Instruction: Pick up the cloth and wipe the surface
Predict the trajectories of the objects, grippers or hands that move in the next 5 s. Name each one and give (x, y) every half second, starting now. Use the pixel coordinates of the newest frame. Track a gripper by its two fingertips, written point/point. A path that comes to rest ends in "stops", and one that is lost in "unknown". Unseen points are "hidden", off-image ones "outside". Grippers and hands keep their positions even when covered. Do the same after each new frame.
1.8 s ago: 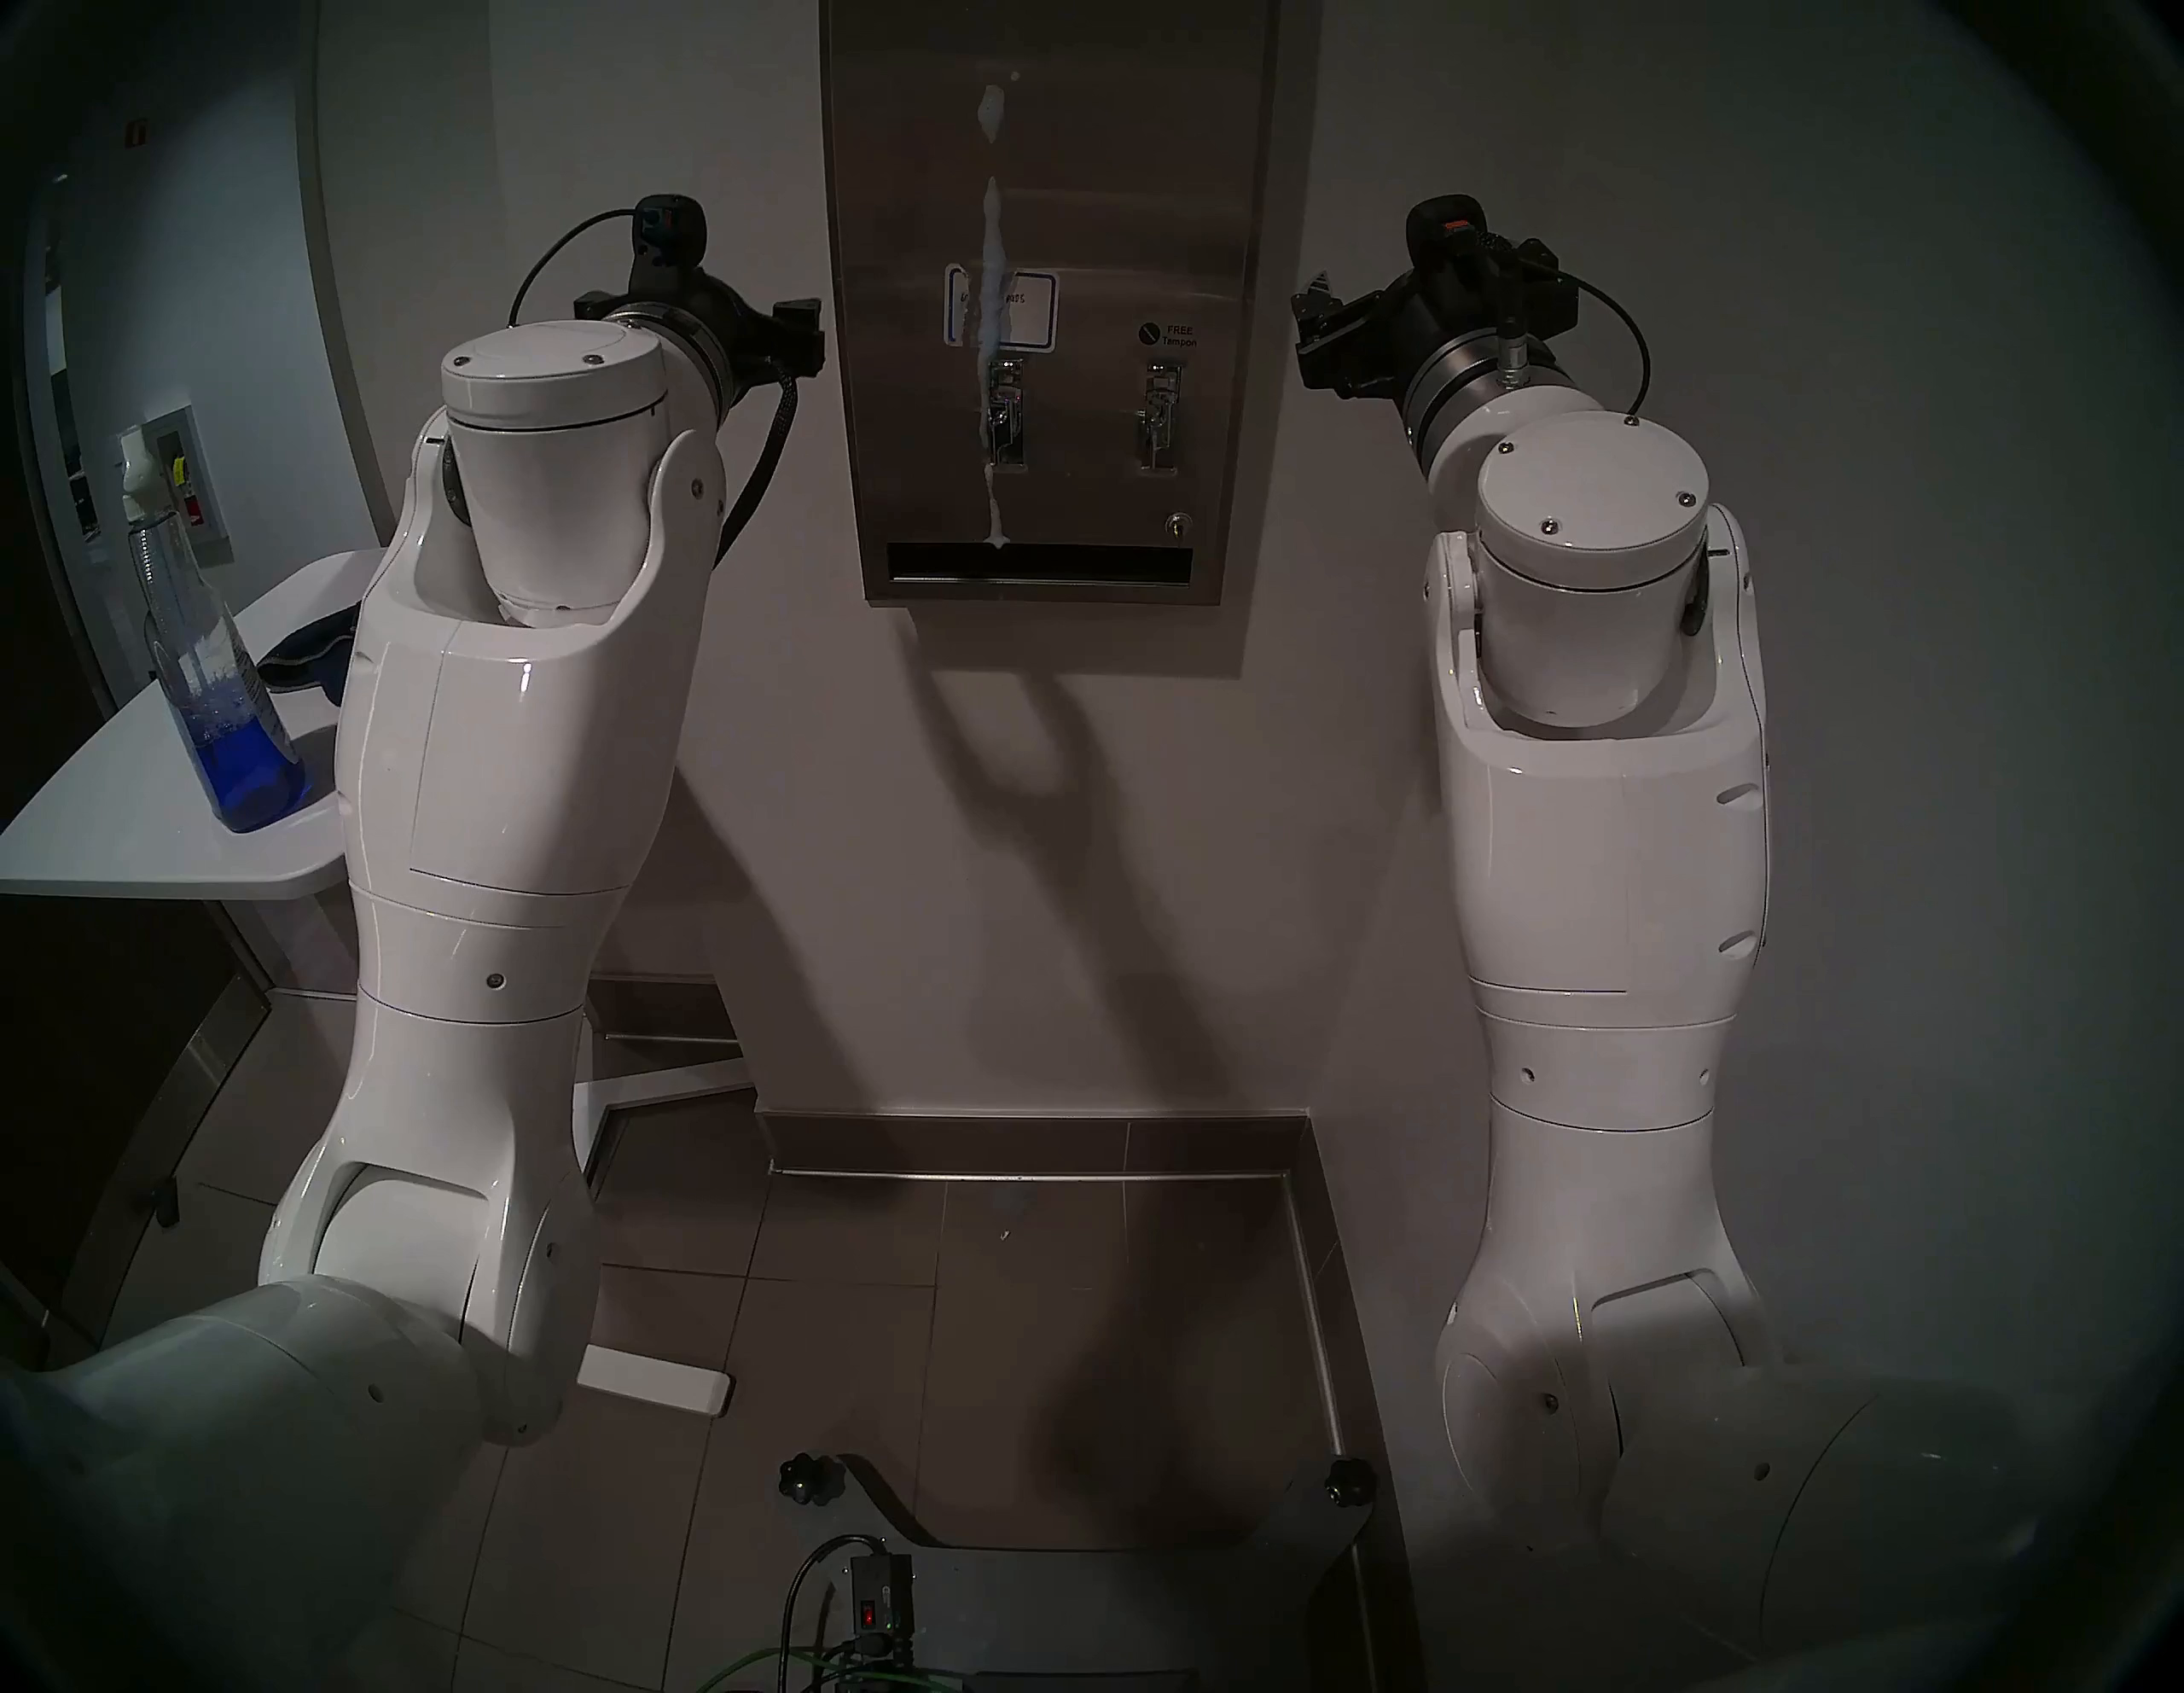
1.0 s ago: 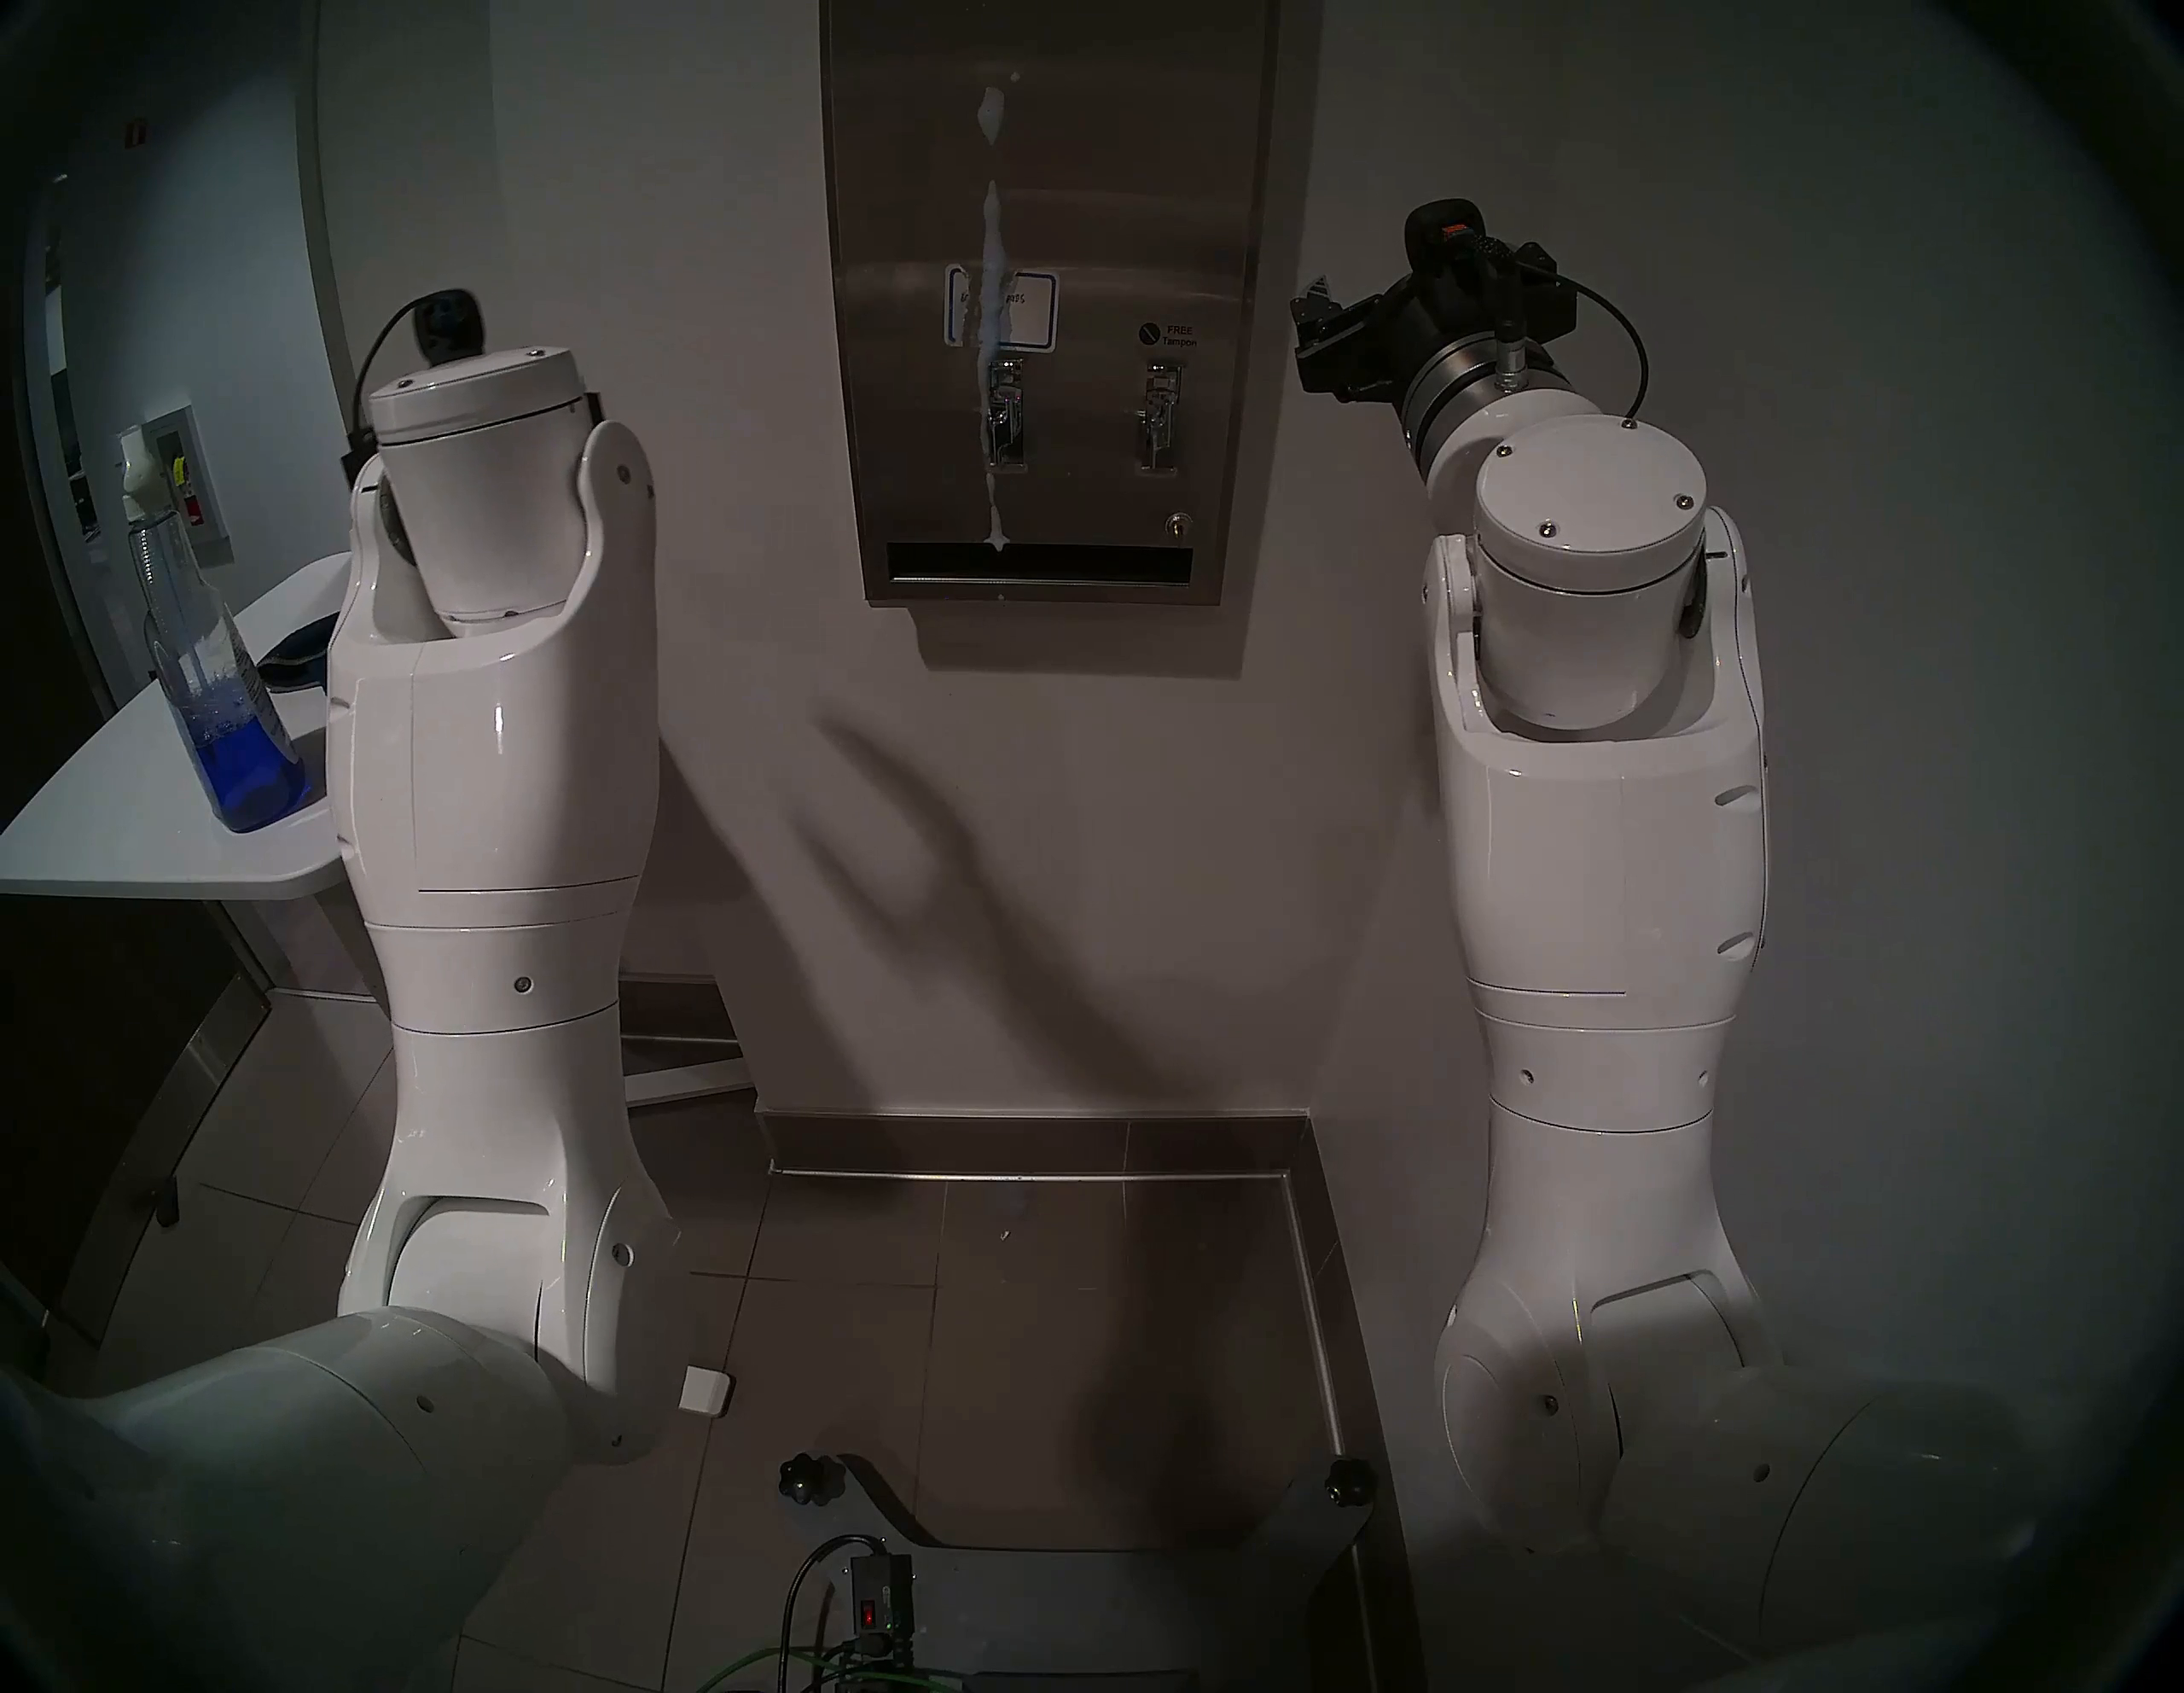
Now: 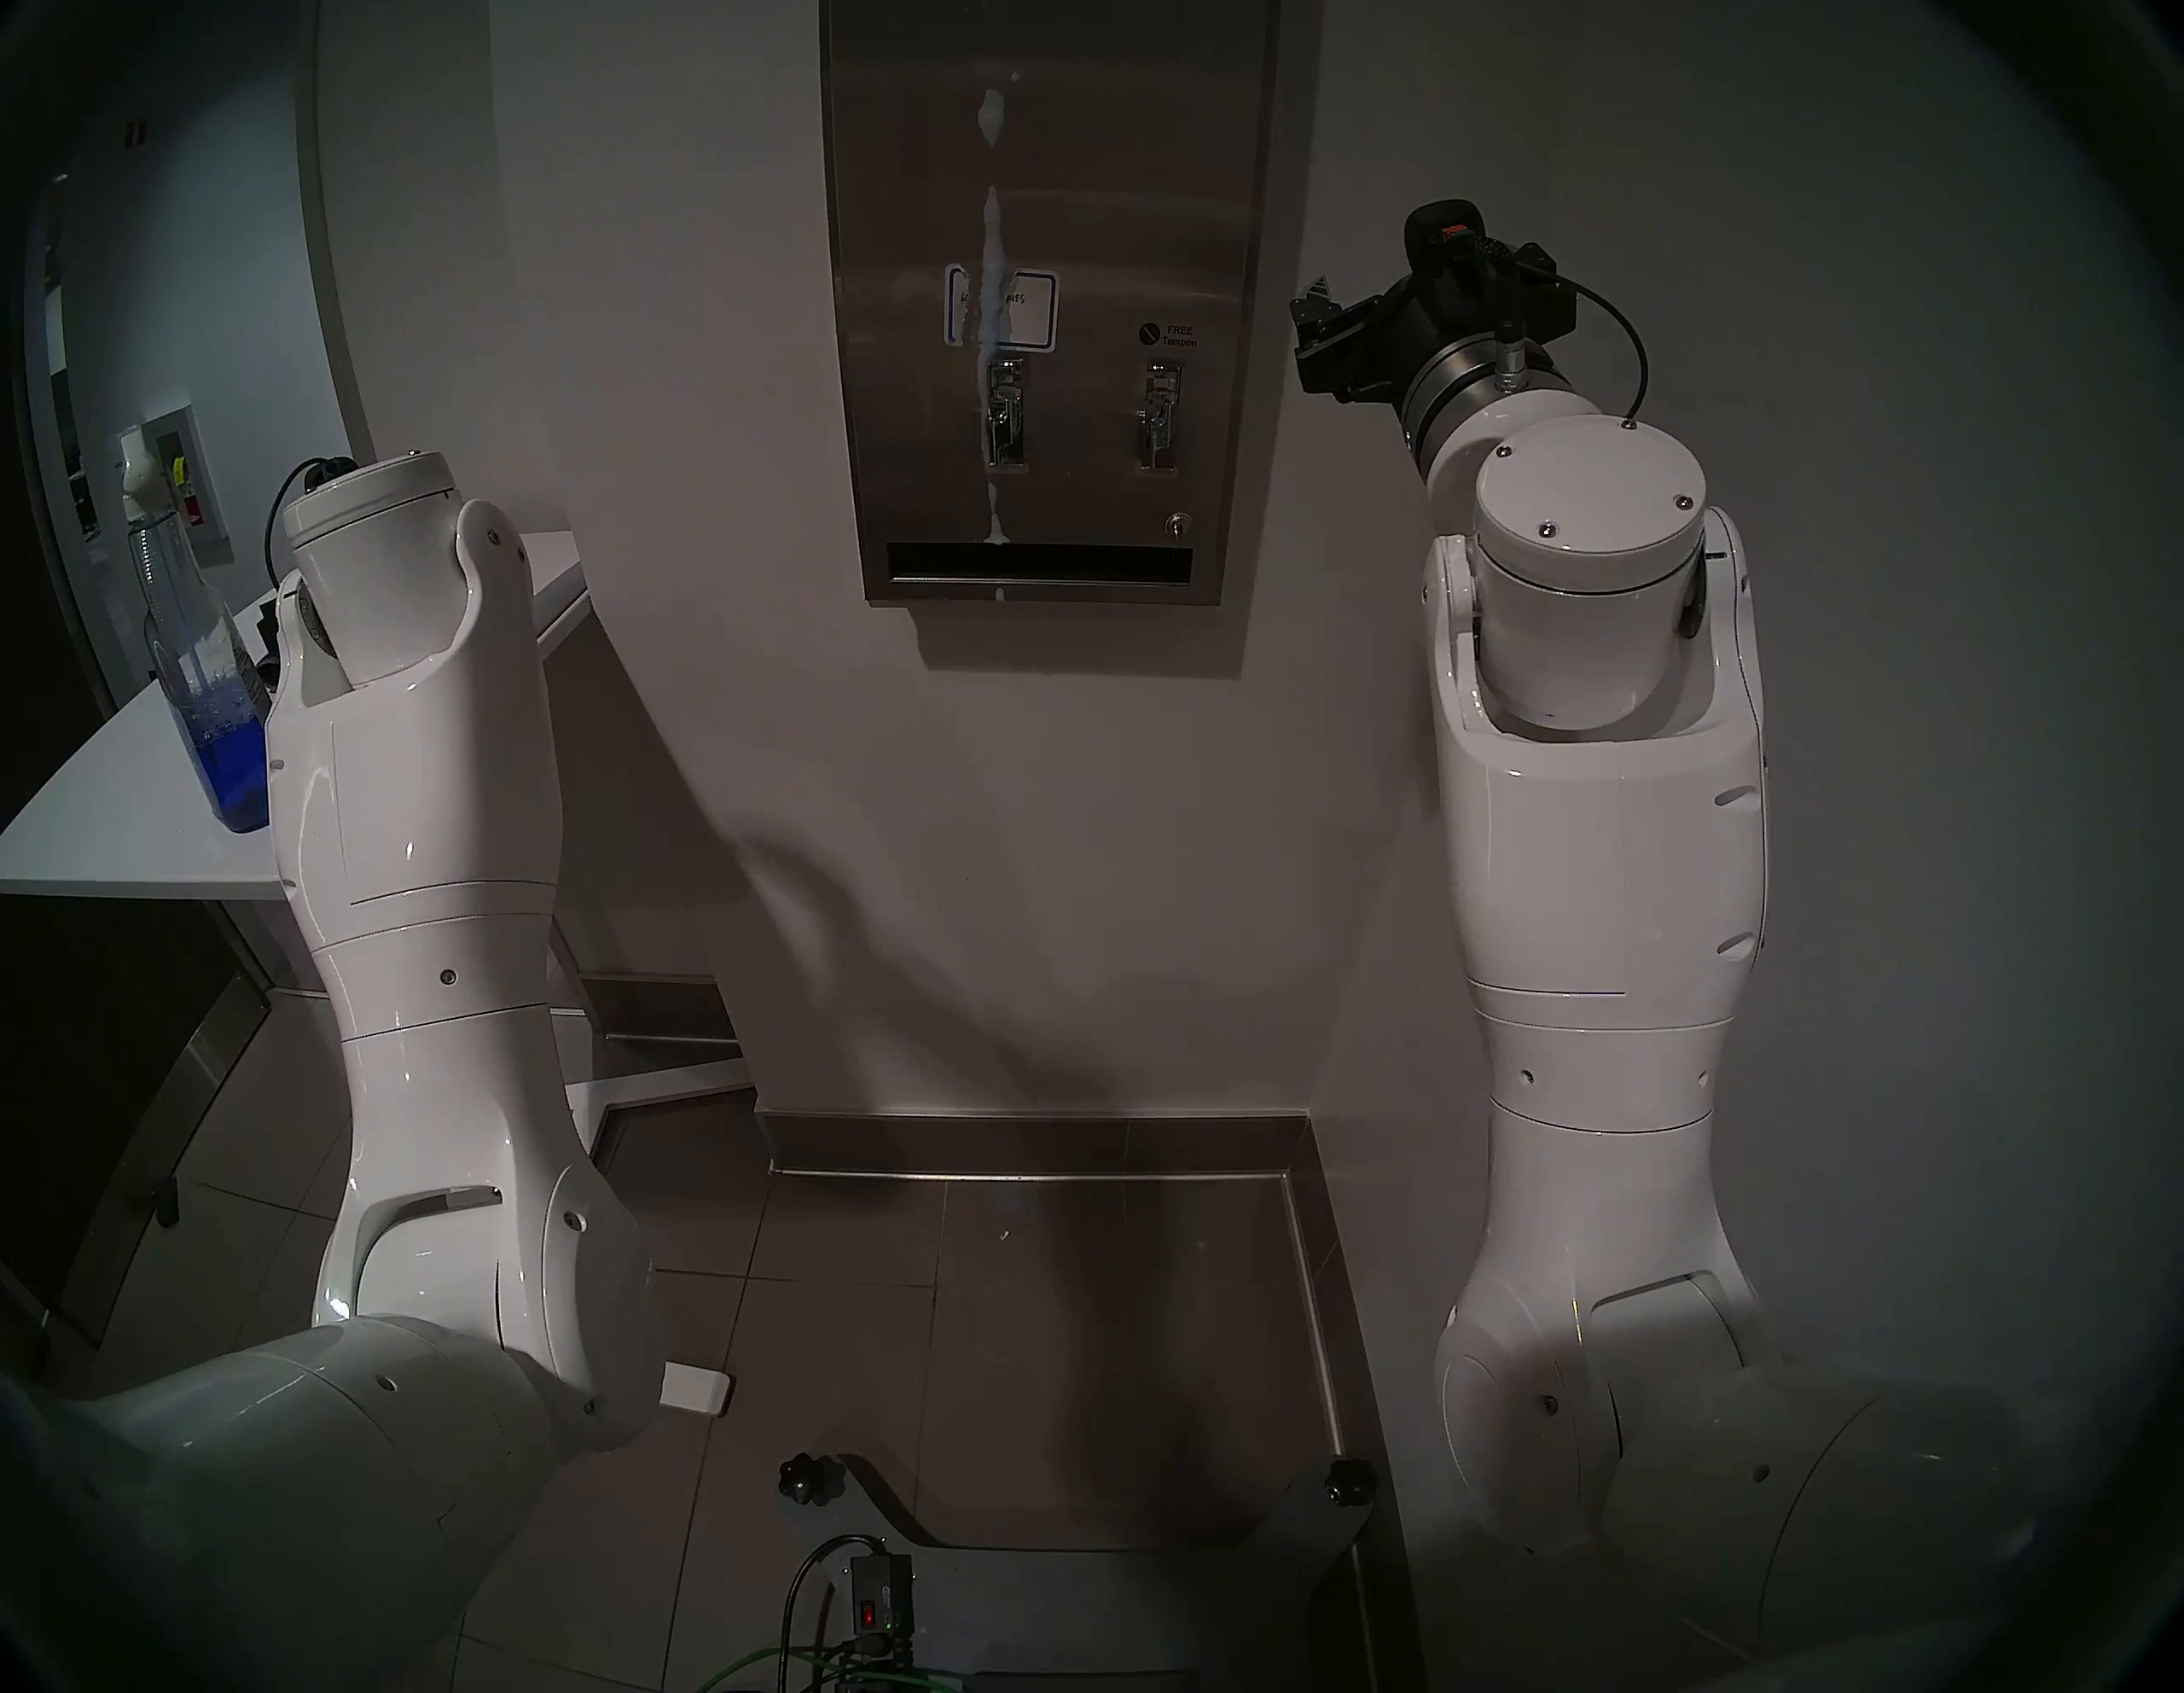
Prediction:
blue cloth: (369, 649) (369, 649) (378, 647) (388, 646) (396, 644) (396, 642) (392, 643) (388, 644) (416, 582) (493, 425) (586, 298)
robot's left gripper: (303, 604)/(412, 561) (295, 663)/(399, 624) (281, 647)/(383, 607) (274, 659)/(374, 618) (334, 620)/(338, 619) (323, 641)/(362, 626) (334, 700)/(427, 655) (358, 674)/(382, 663) (365, 617)/(372, 614) (393, 393)/(401, 390) (504, 169)/(512, 165)

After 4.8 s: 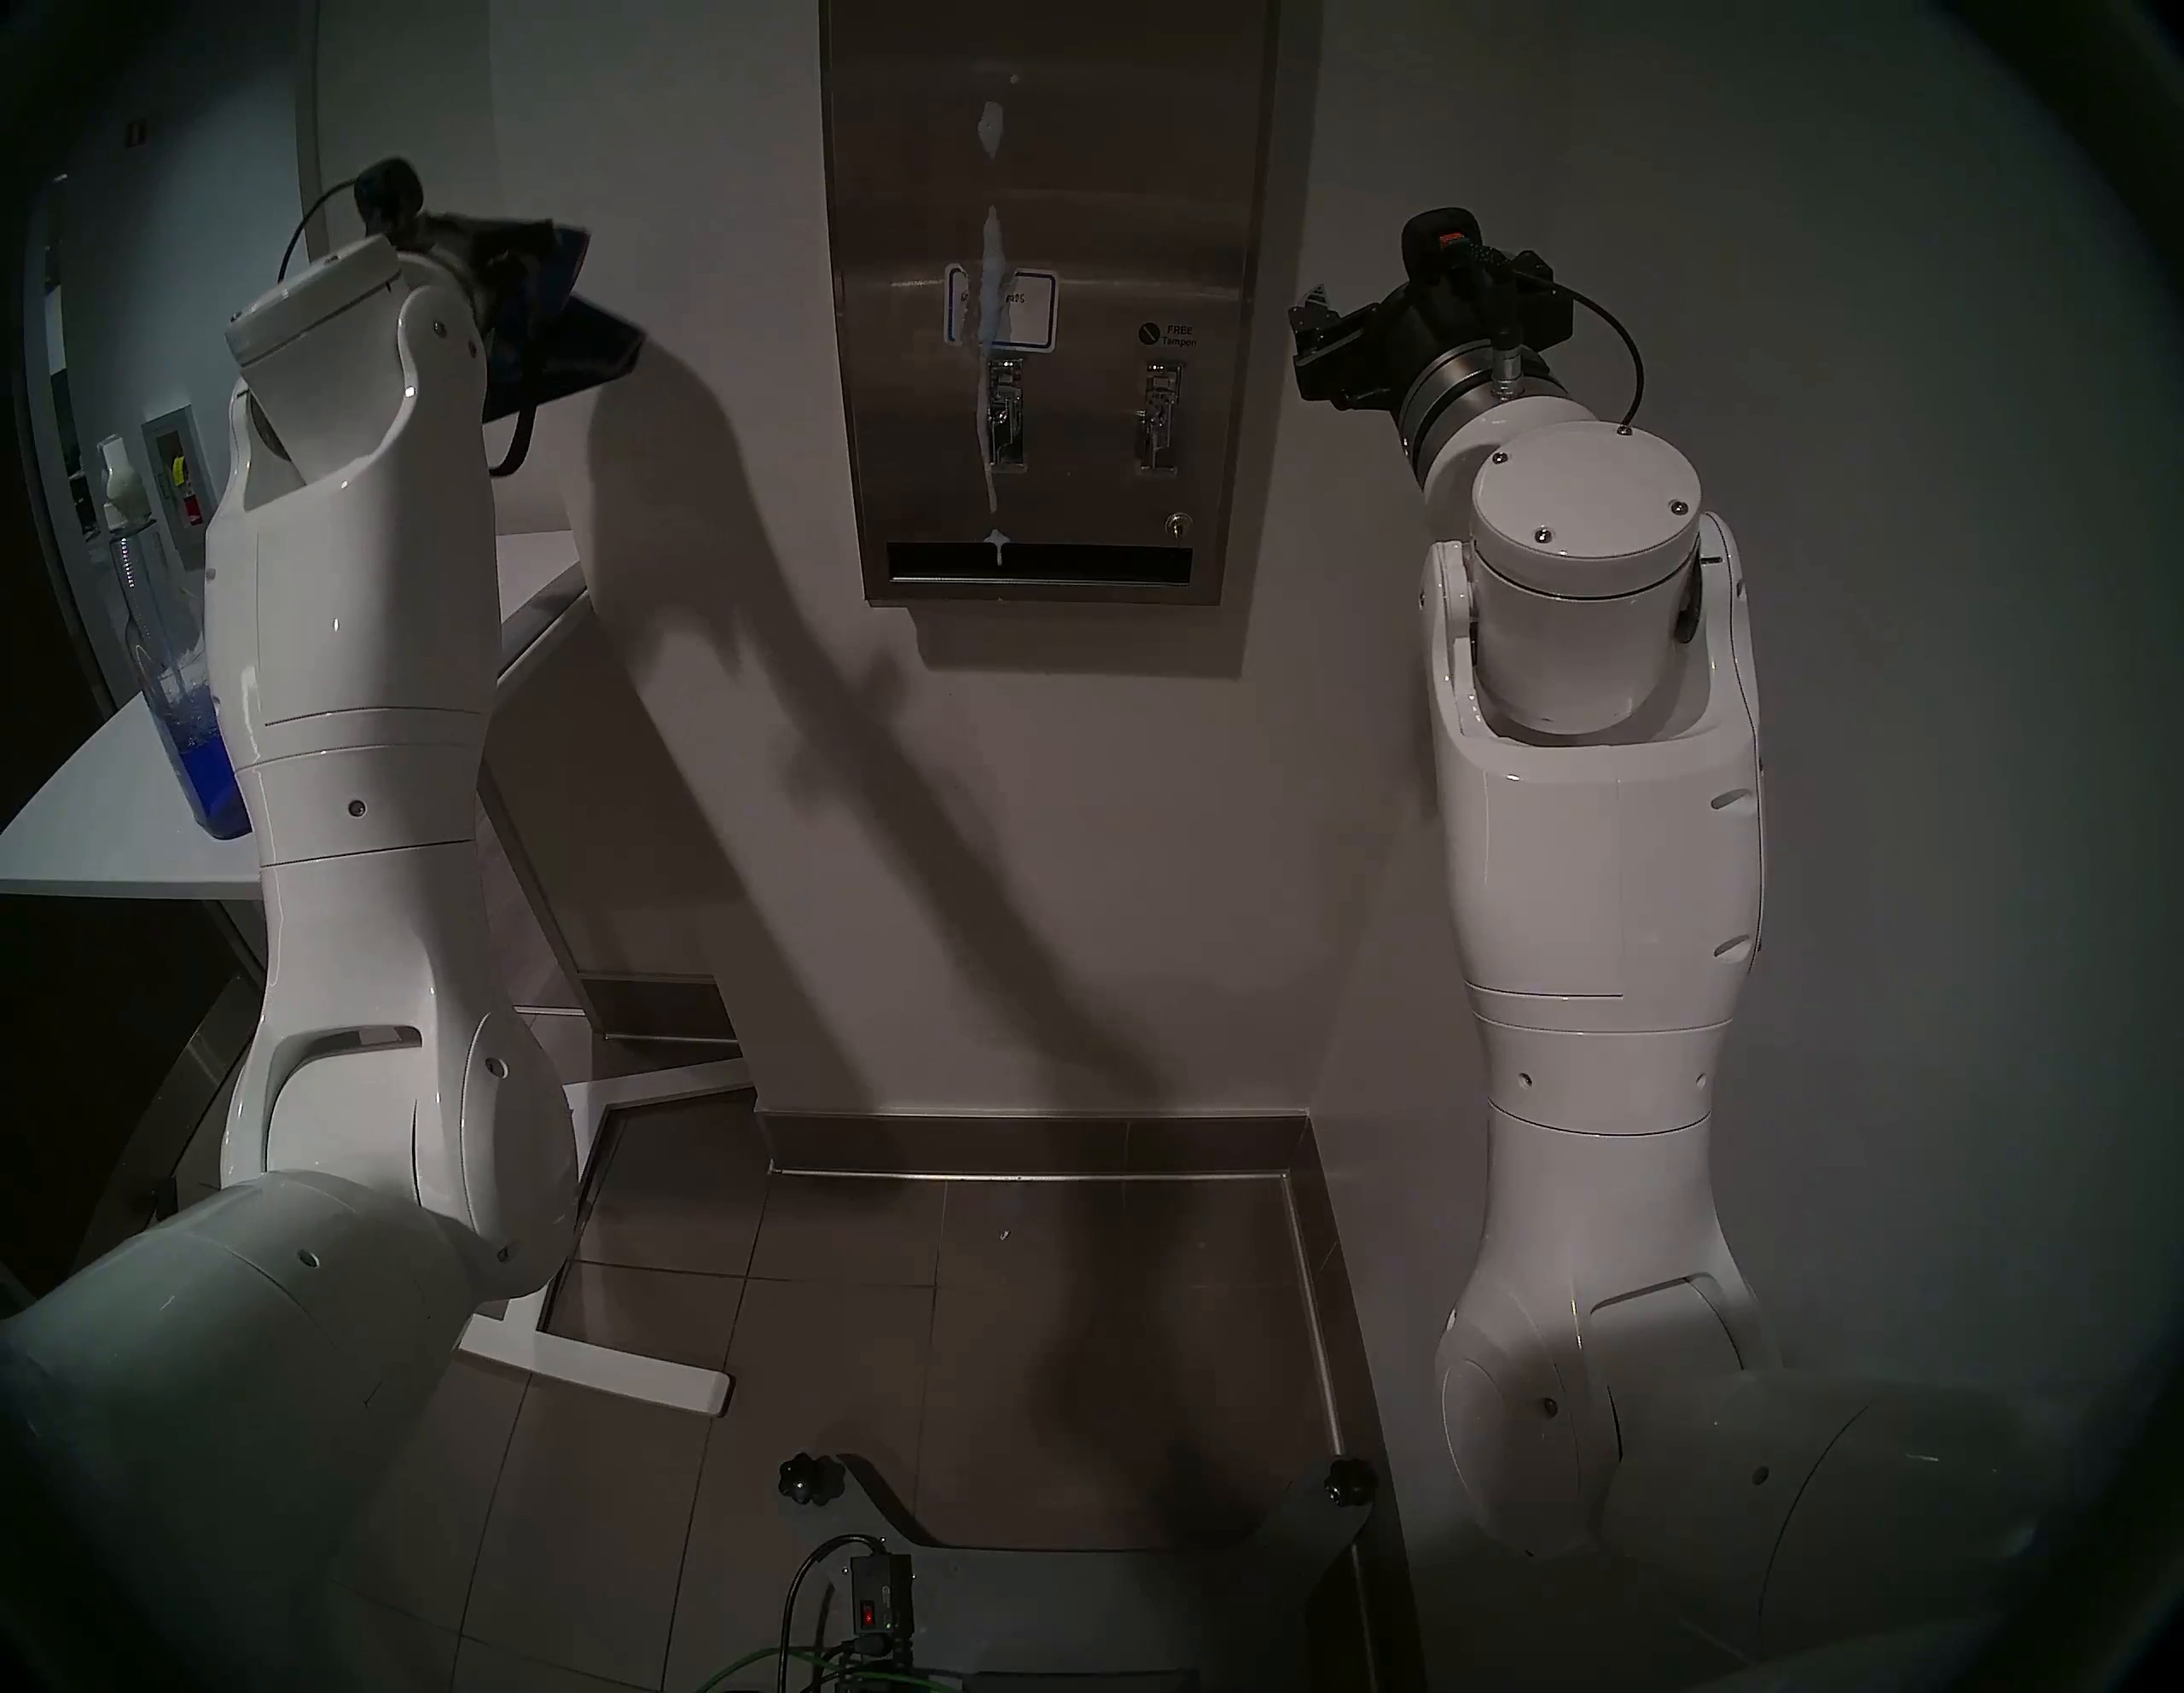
blue cloth: (539, 331) (655, 248) (771, 164) (831, 161) (839, 168) (834, 177) (863, 174) (903, 200) (925, 282) (910, 328) (885, 294)
robot's left gripper: (443, 256)/(451, 252) (591, 112)/(600, 108) (659, 71)/(666, 67) (706, 58)/(713, 53) (711, 74)/(718, 69) (700, 78)/(707, 74) (731, 76)/(738, 71) (779, 69)/(785, 64) (839, 188)/(844, 183) (812, 246)/(818, 241) (783, 201)/(789, 196)
robot's right gripper: (1479, 274)/(1344, 308) (1479, 274)/(1344, 308) (1479, 274)/(1344, 307) (1479, 274)/(1344, 307) (1479, 275)/(1346, 307) (1377, 251)/(1247, 293) (1290, 207)/(1164, 260) (1209, 174)/(1087, 234) (1160, 147)/(1040, 212) (1146, 147)/(1029, 214) (1122, 199)/(1014, 266)

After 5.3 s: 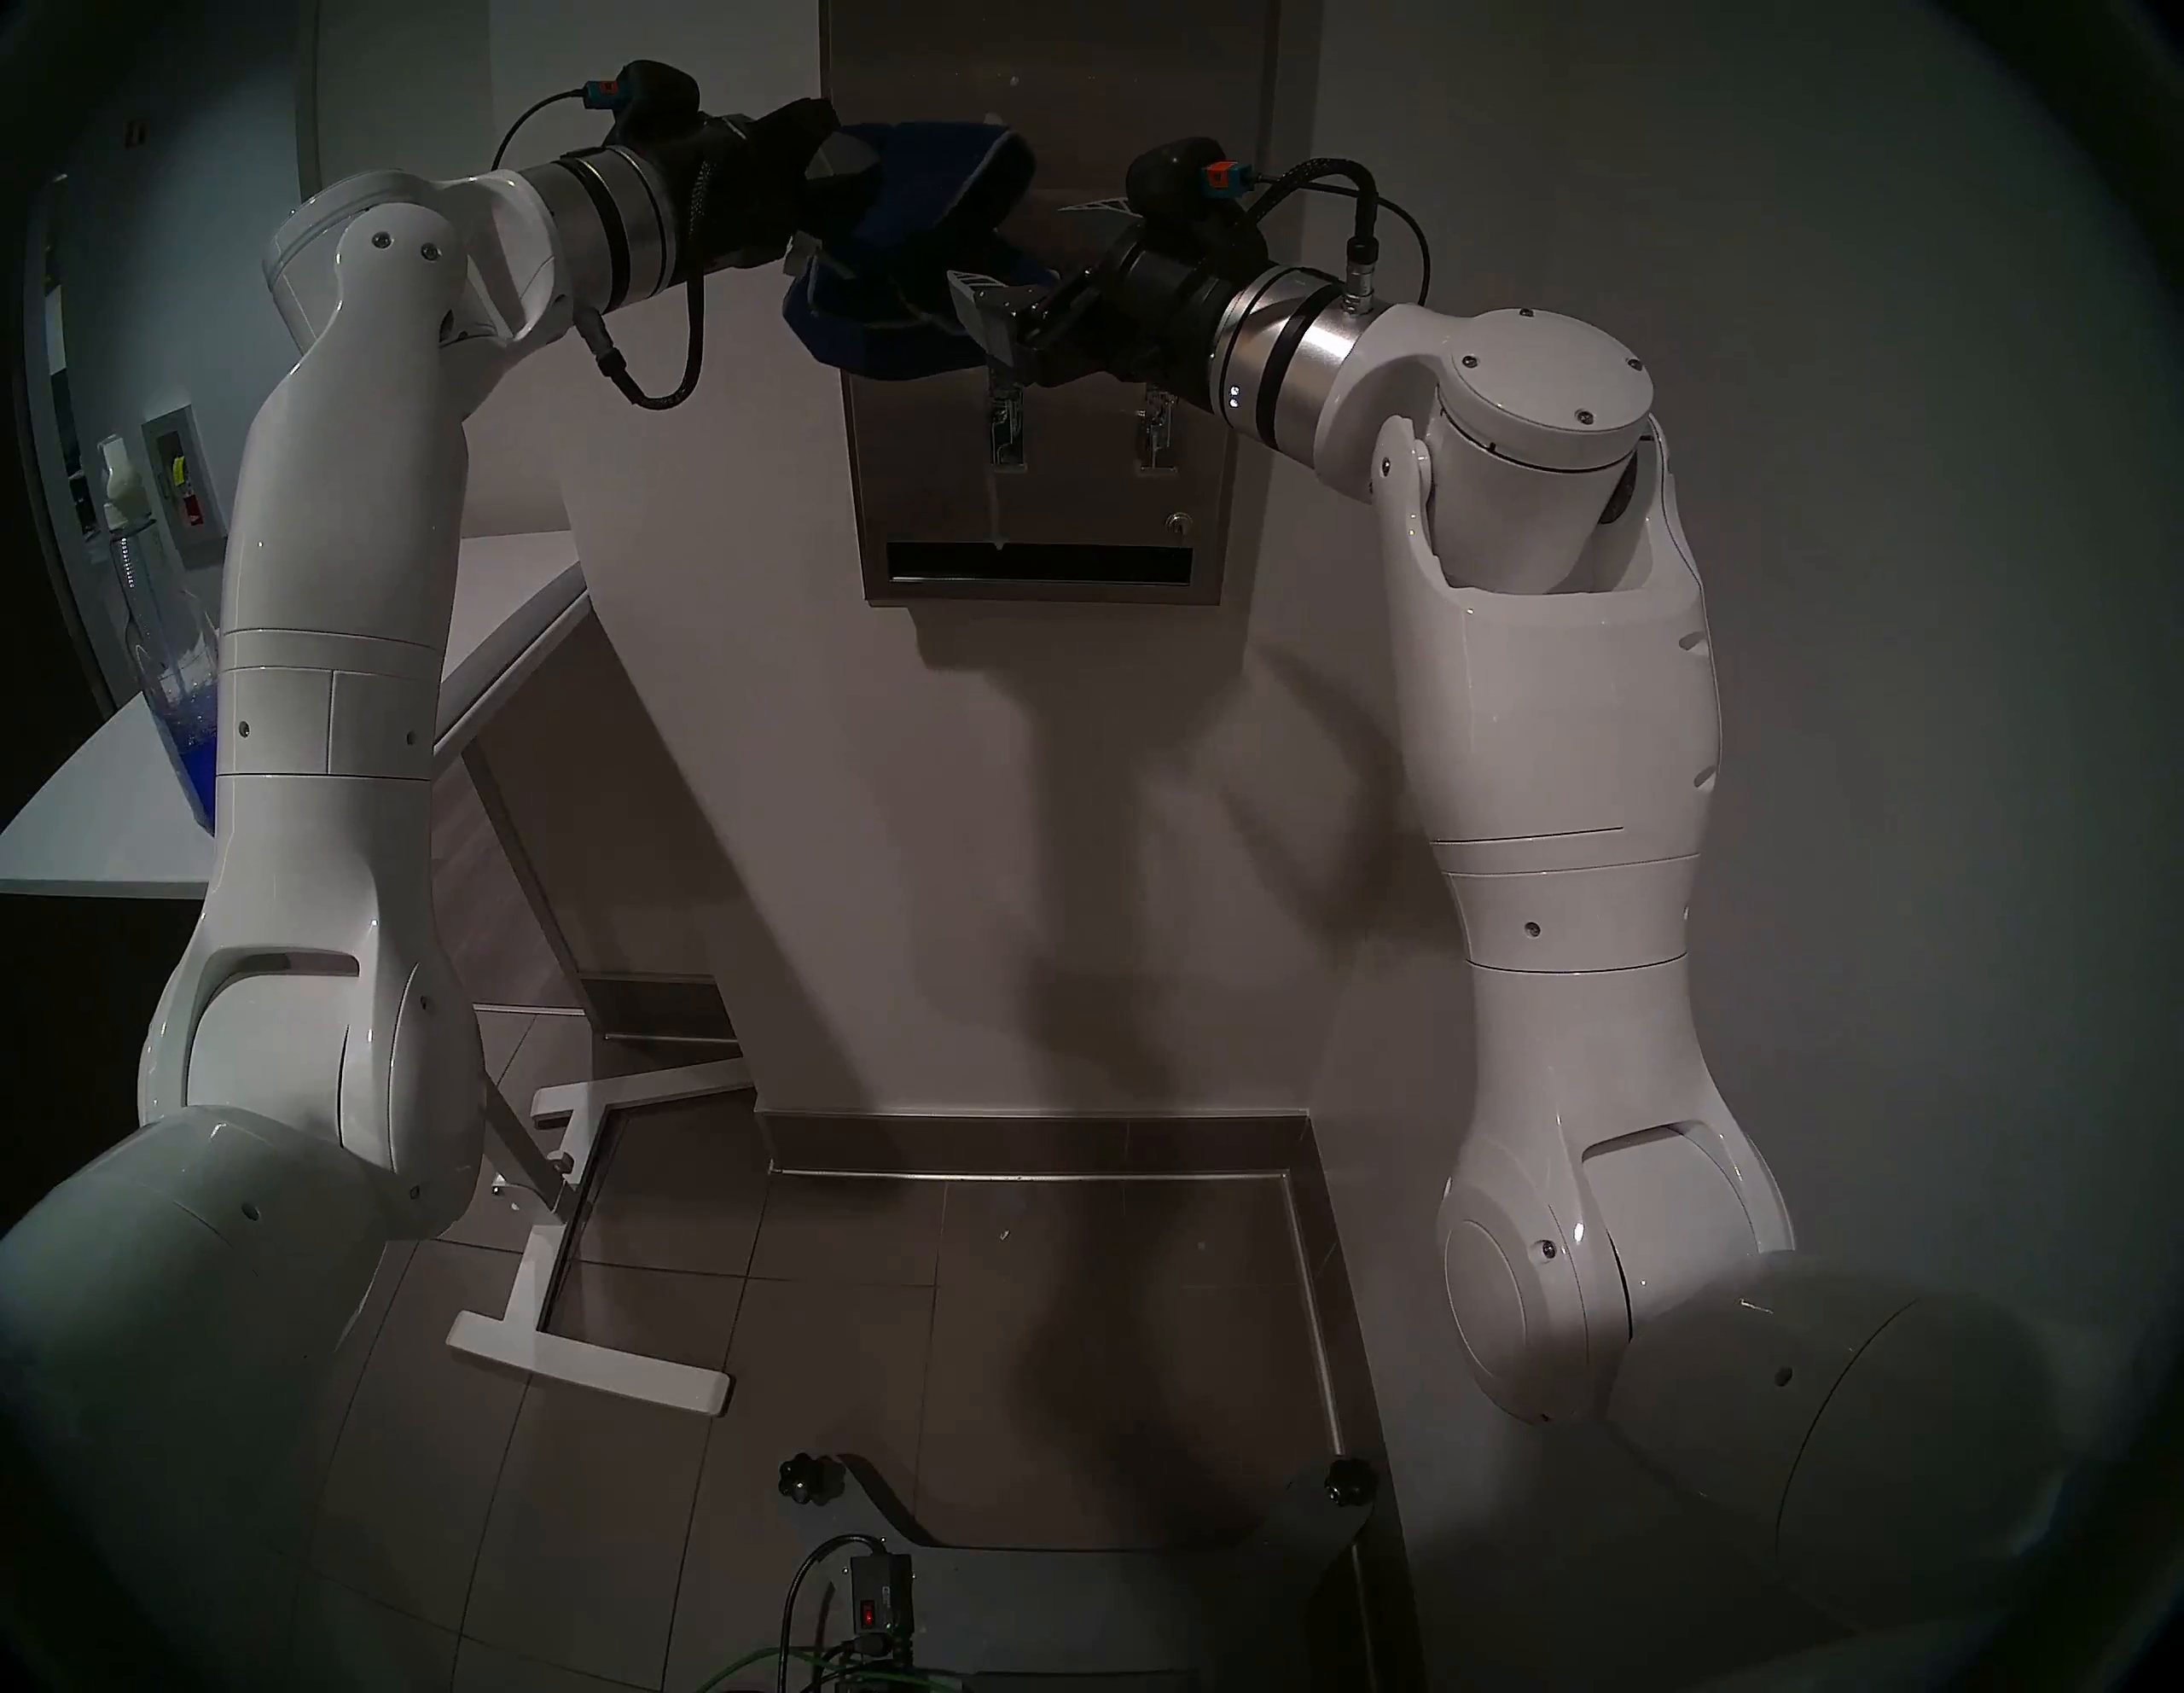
blue cloth: (911, 249) (948, 208) (984, 166) (1027, 130) (1068, 157) (1058, 212) (1085, 236) (1110, 250) (1082, 228) (1015, 203) (945, 200)
robot's left gripper: (817, 157)/(822, 153) (842, 36)/(847, 30) outside (900, 52)/(905, 45) (960, 140)/(965, 133) (940, 226)/(947, 220) (788, 313)/(888, 257) (671, 333)/(774, 275) (623, 337)/(726, 277) (579, 339)/(681, 276) (535, 345)/(636, 280)
robot's right gripper: (1112, 227)/(1007, 290) (1113, 223)/(1007, 282) (1126, 218)/(1018, 273) (1168, 209)/(1058, 261) (1160, 212)/(1116, 232) (1172, 217)/(1168, 219) (1214, 219)/(1210, 221) (1239, 222)/(1235, 224) (1196, 181)/(1192, 183) (1126, 144)/(1122, 146) (1054, 127)/(1051, 131)

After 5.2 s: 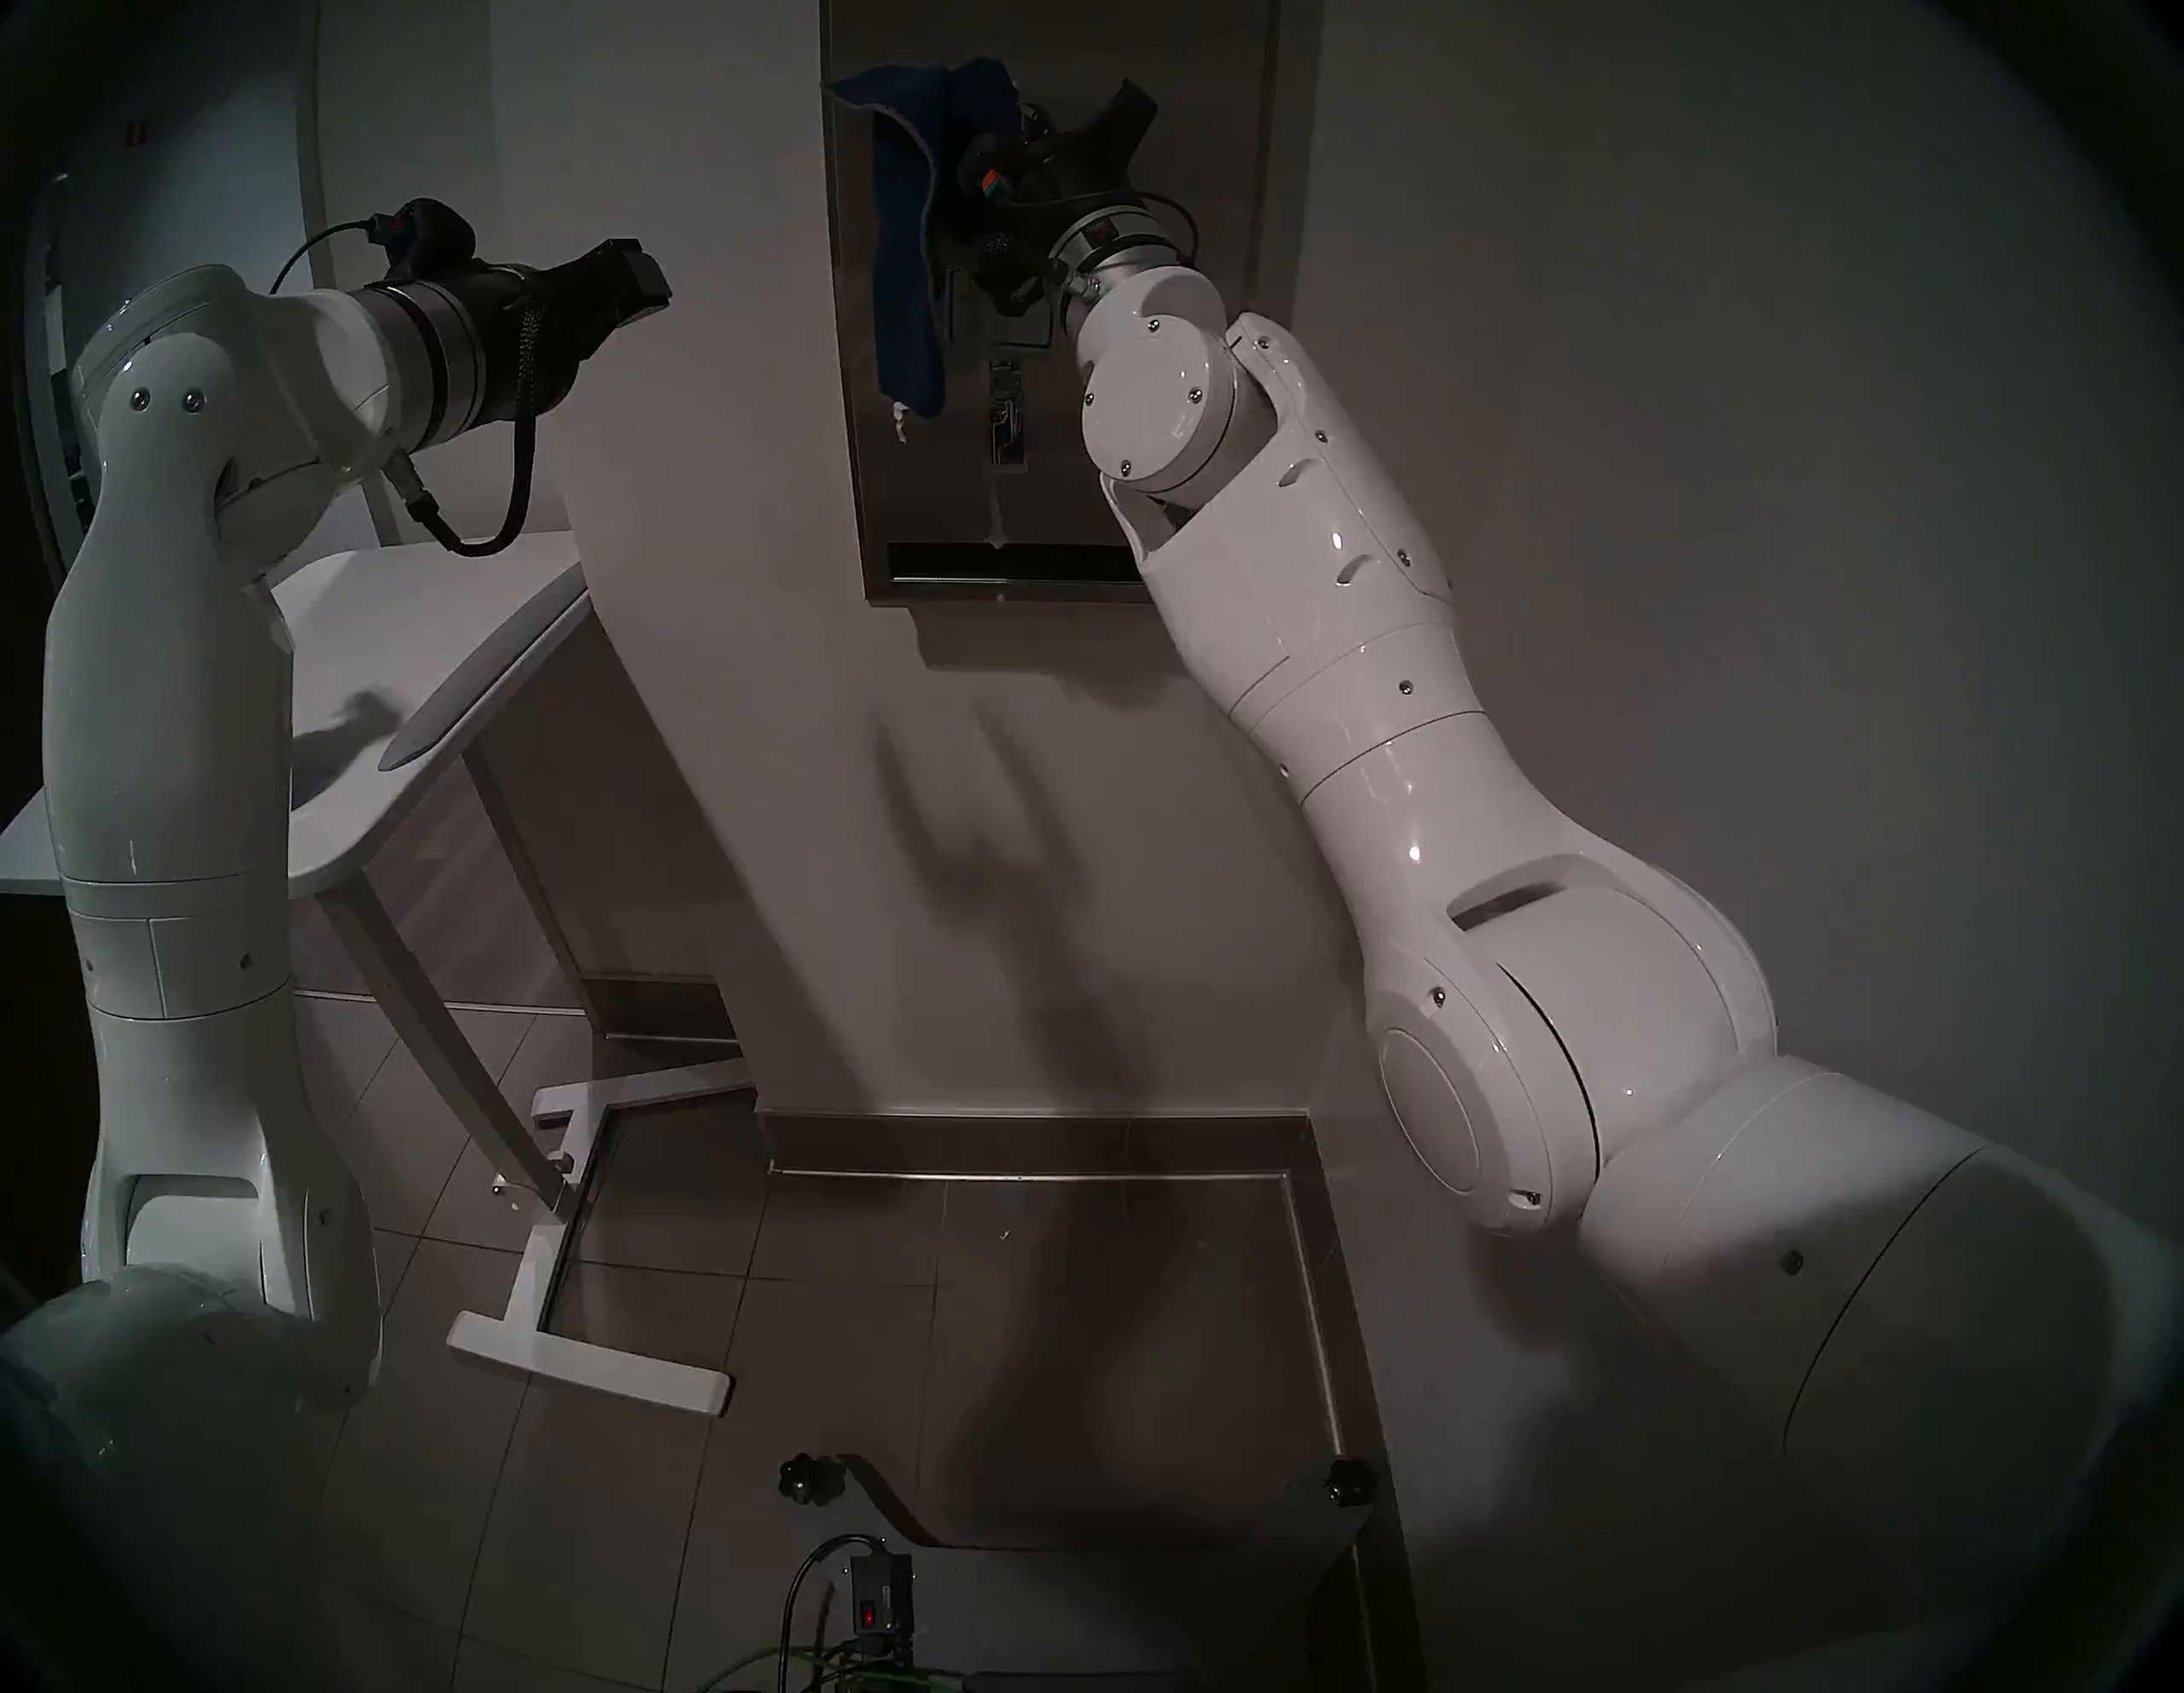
blue cloth: (918, 201) (908, 228) (905, 261) (926, 326) (947, 396) (946, 323) (913, 230) (870, 229) (830, 286) (858, 387) (886, 477)
robot's left gripper: (522, 348)/(622, 282) (506, 361)/(605, 294) (497, 352)/(594, 283) (510, 346)/(607, 278) (508, 341)/(607, 272) (505, 342)/(603, 273) (502, 346)/(600, 277) (492, 342)/(590, 272) stops
robot's right gripper: (1029, 129)/(1027, 132) (1025, 122)/(1023, 125) (1005, 182)/(1003, 185) (1019, 256)/(1018, 259) (1040, 327)/(1039, 330) (1052, 257)/(1050, 261) (1044, 126)/(1042, 129) (943, 143)/(942, 146) (913, 189)/(912, 193) (953, 302)/(951, 306) (969, 397)/(968, 400)

